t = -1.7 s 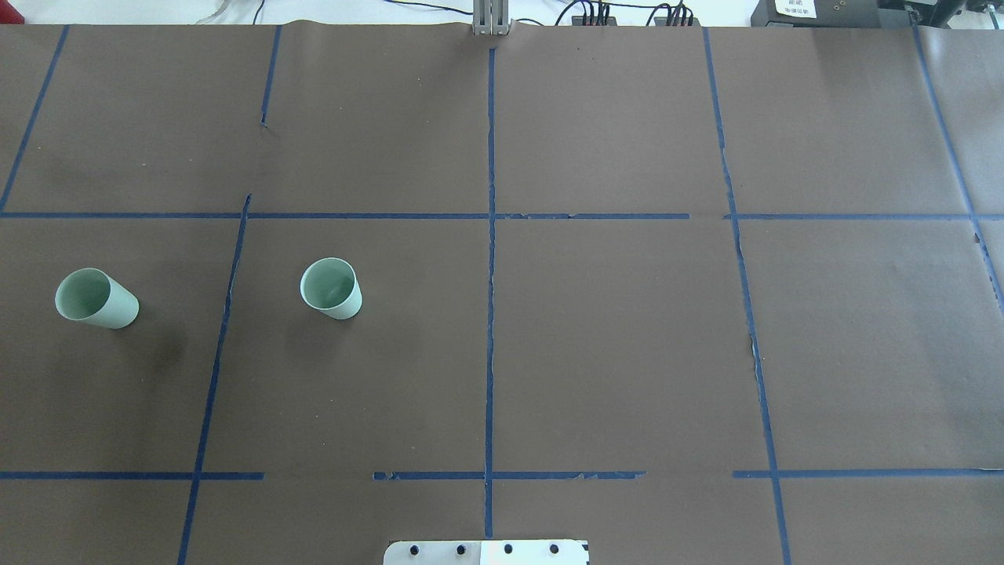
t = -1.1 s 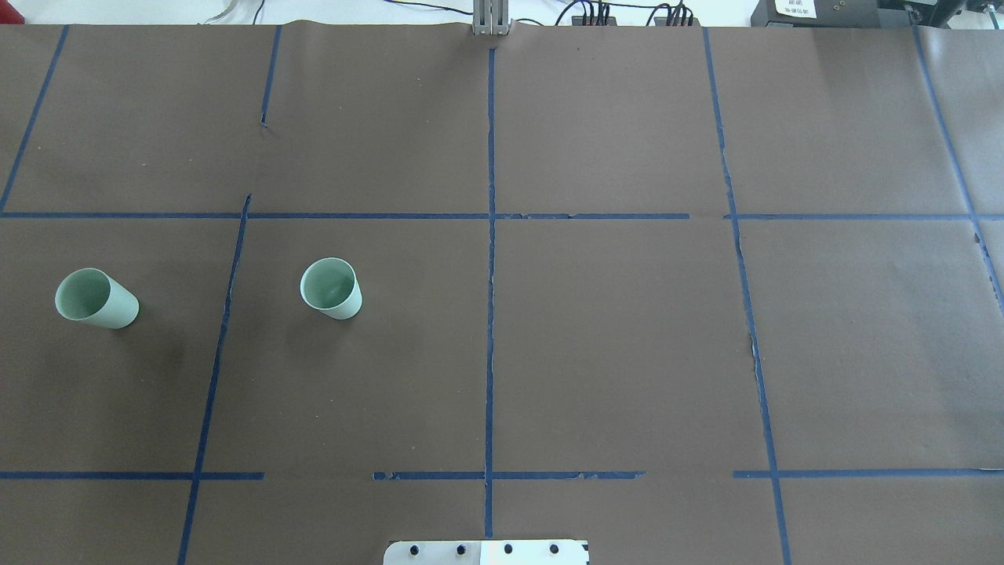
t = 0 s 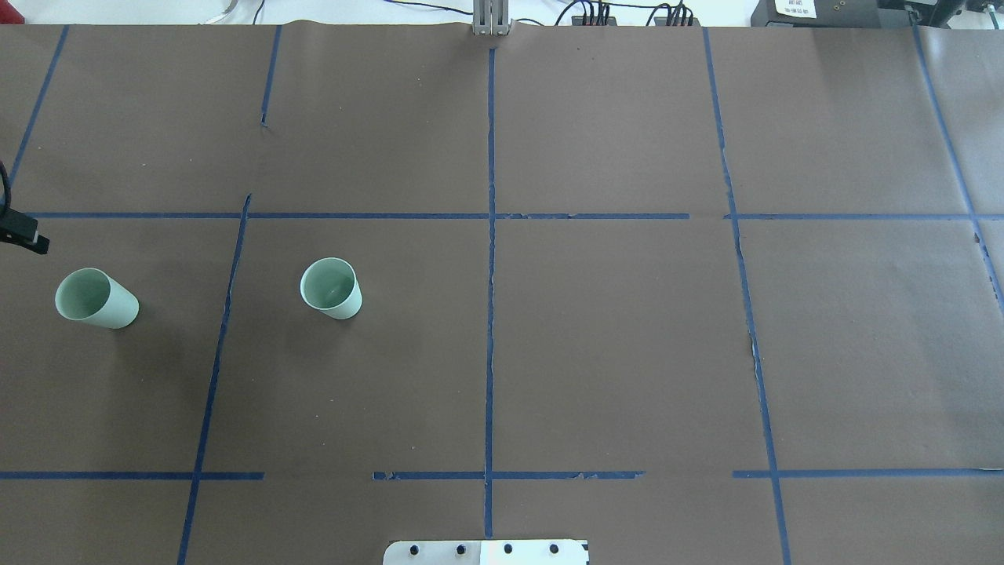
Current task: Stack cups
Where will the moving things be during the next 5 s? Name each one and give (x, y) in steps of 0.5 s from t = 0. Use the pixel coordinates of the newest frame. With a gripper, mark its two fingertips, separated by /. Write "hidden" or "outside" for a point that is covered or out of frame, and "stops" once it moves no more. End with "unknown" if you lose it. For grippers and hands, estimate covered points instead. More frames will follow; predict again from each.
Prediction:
pale green cup: (97, 298) (97, 298) (98, 297) (98, 296) (112, 290) (160, 273) (209, 255) (256, 247) (300, 257) (306, 262) (310, 263)
robot's left gripper: outside/(50, 253) (23, 294)/(81, 291) (28, 300)/(86, 298) (53, 302)/(84, 301) (72, 291)/(74, 290) (32, 252)/(35, 252) (106, 214)/(109, 213) (242, 259)/(244, 259) (272, 266)/(275, 265) (280, 269)/(282, 269) (284, 271)/(286, 270)

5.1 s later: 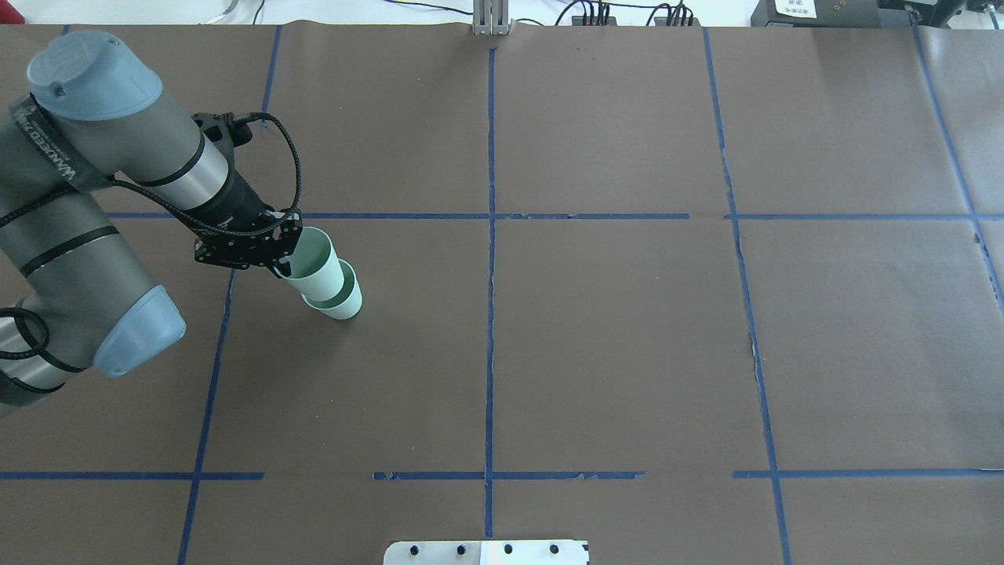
pale green cup: (311, 264) (316, 267) (328, 281) stops
robot's left gripper: (285, 270)/(287, 270) (286, 269)/(288, 268) (263, 269)/(308, 256) (214, 227)/(278, 211) (64, 151)/(131, 155) outside outside outside stops

